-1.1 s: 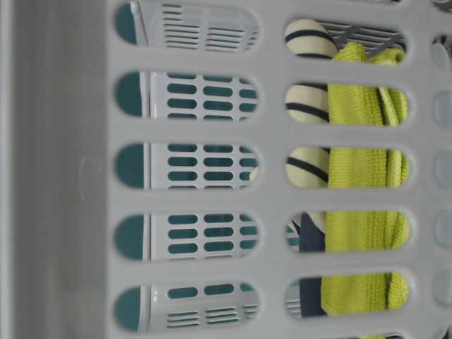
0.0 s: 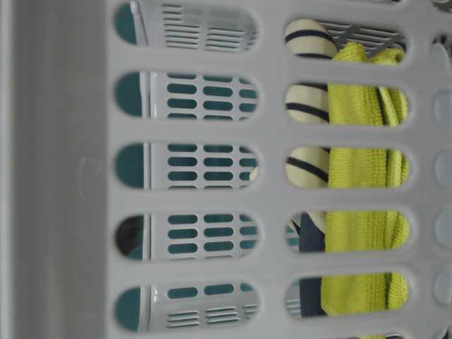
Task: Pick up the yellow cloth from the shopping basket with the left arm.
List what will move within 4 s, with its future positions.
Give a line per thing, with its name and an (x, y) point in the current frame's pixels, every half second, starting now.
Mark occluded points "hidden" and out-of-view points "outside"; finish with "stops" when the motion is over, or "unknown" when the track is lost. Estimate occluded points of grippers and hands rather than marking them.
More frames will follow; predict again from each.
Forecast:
yellow knitted cloth: (366, 192) (301, 191) (236, 190) (171, 189) hidden hidden hidden hidden hidden

